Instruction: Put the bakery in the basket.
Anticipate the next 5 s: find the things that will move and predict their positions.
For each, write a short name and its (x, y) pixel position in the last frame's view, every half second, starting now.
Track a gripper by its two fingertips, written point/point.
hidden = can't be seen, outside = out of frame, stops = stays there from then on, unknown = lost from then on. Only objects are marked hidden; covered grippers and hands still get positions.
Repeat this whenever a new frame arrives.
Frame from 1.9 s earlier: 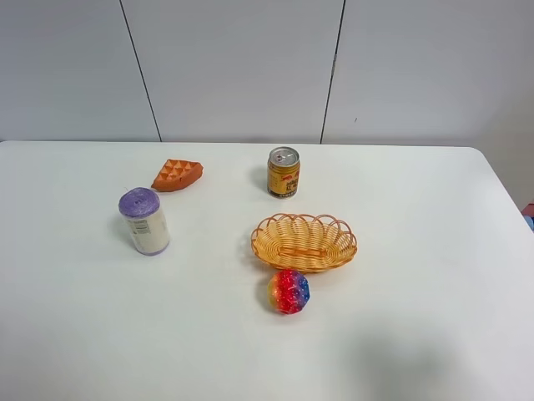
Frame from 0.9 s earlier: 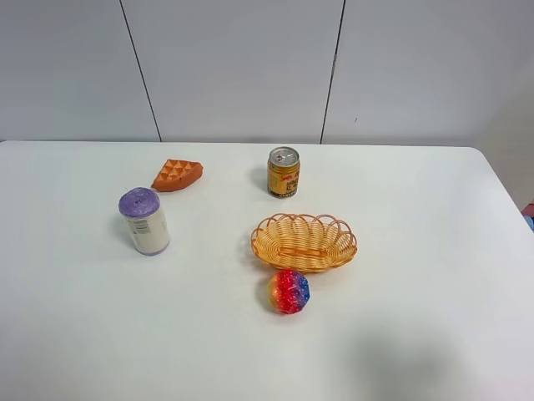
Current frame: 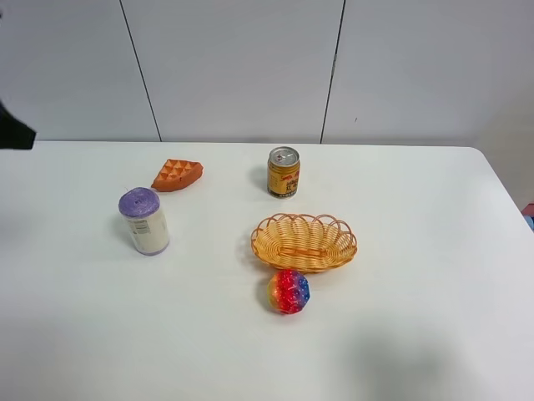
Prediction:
orange-brown waffle wedge: (177, 175) (177, 175) (177, 175) (177, 175) (177, 175) (177, 175) (177, 175) (174, 175) (219, 129) (303, 154) (328, 217)
black robot gripper: (32, 148)/(35, 133) (141, 120)/(146, 110) (173, 153)/(176, 145) (185, 166)/(185, 156) (188, 175)/(183, 162) (191, 177)/(183, 163) (194, 181)/(184, 165) (190, 183)/(182, 167) (238, 145)/(228, 126) (319, 179)/(309, 153) (343, 240)/(336, 214)

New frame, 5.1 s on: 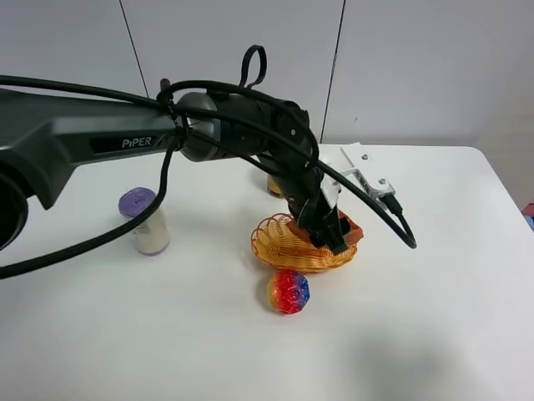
orange-brown waffle wedge: (325, 229) (324, 236) (322, 239) stops
black robot gripper: (340, 251)/(335, 225) (339, 257)/(334, 231) (343, 241)/(339, 218) (347, 224)/(344, 206) outside outside outside outside outside outside outside

